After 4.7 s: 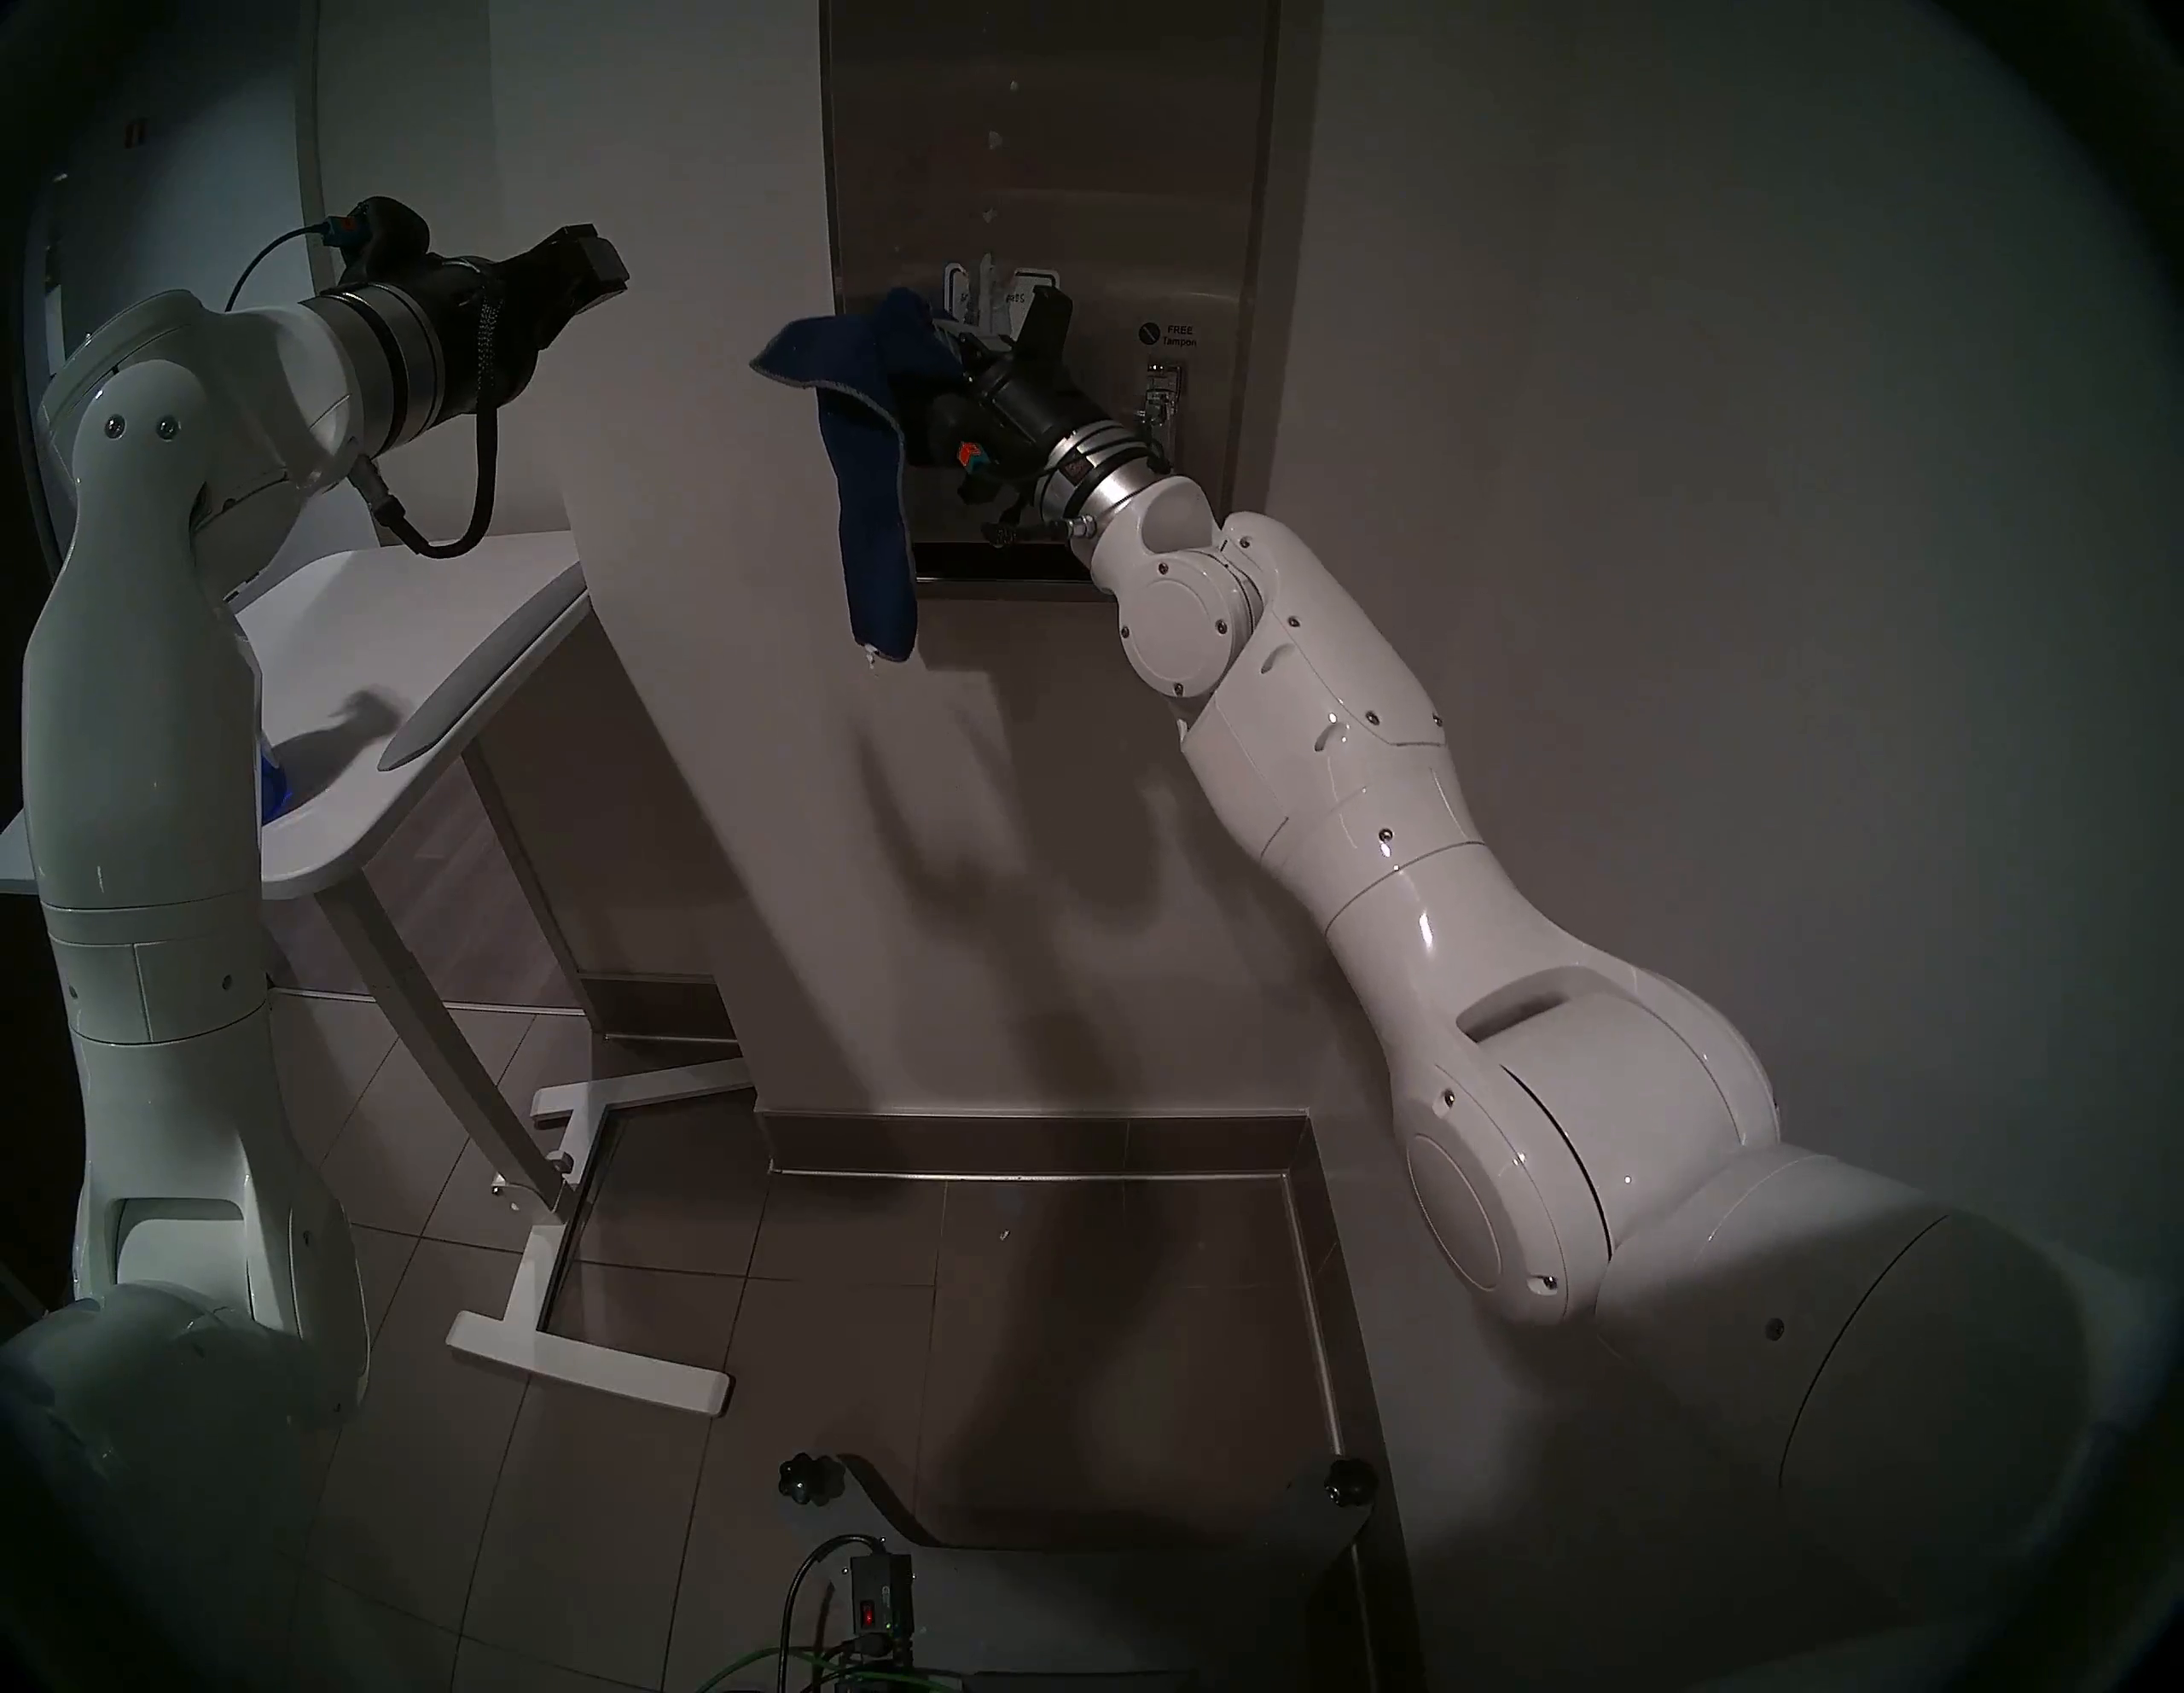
blue cloth: (874, 430) (894, 509) (921, 539) (951, 572) (959, 566) (959, 551) (959, 560) (918, 625) (925, 700) (966, 705) (1000, 683)
robot's left gripper: (479, 336)/(577, 266) (484, 336)/(581, 268) (490, 334)/(587, 267) (484, 333)/(580, 266) (476, 337)/(571, 270) (462, 338)/(555, 270) (445, 333)/(538, 264) (442, 329)/(534, 260) (431, 327)/(523, 257) (432, 334)/(523, 265) (428, 347)/(518, 278)
robot's right gripper: (959, 344)/(958, 348) (980, 426)/(979, 429) (1001, 456)/(1000, 459) (1025, 495)/(1024, 498) (1043, 479)/(1042, 482) (1033, 467)/(1032, 469) (1028, 472)/(1027, 474) (975, 516)/(975, 519) (958, 542)/(958, 544) (1017, 530)/(1017, 533) (1036, 522)/(1036, 525)

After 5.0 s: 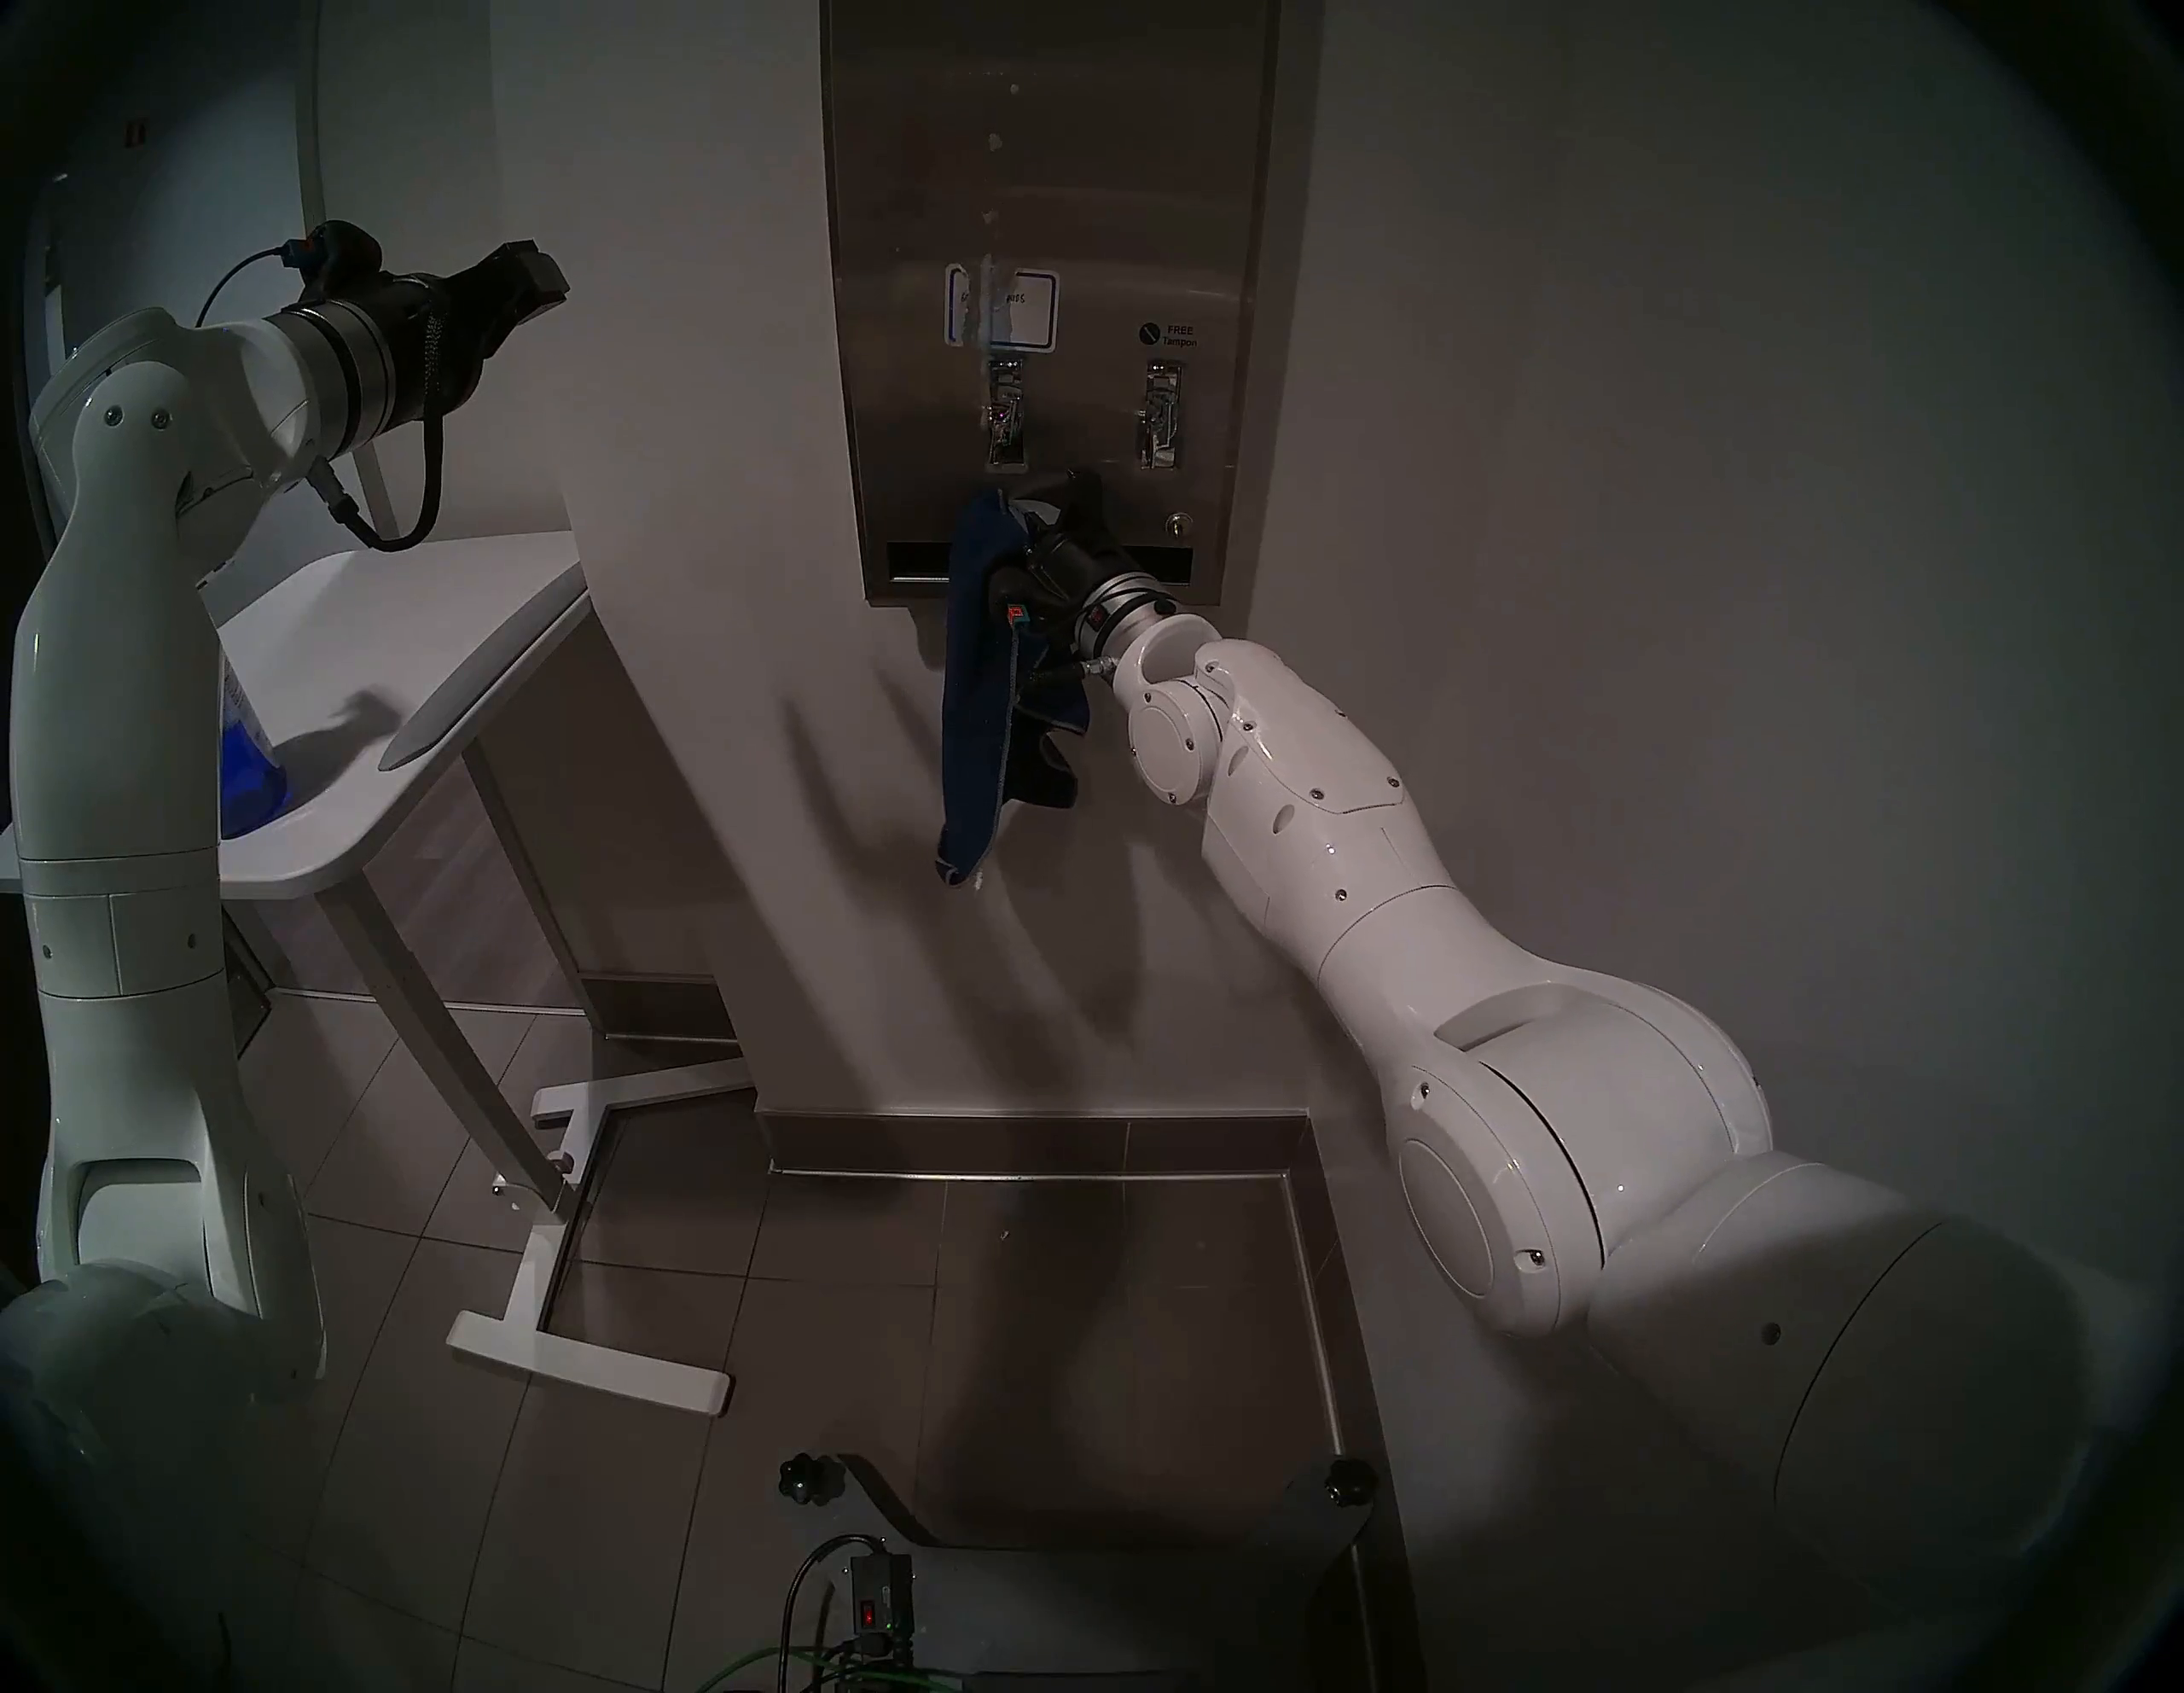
blue cloth: (1000, 683) (966, 666) (968, 672) (965, 682) (955, 696) (949, 560) (942, 423) (935, 287) (933, 261) (930, 236) (917, 224)
robot's left gripper: (428, 347)/(518, 278) (429, 353)/(518, 284) (426, 347)/(515, 278) (434, 345)/(524, 278) (445, 346)/(535, 281) (451, 344)/(541, 279) (461, 315)/(552, 251) (555, 279)/(645, 211) (681, 215)/(762, 133) (741, 196)/(817, 105) (759, 184)/(832, 87)
robot's right gripper: (1036, 522)/(1036, 525) (1014, 500)/(1014, 503) (1004, 499)/(1003, 502) (996, 531)/(996, 534) (982, 537)/(982, 540) (939, 403)/(938, 406) (1000, 200)/(999, 203) (1037, 45)/(1035, 48) outside outside outside

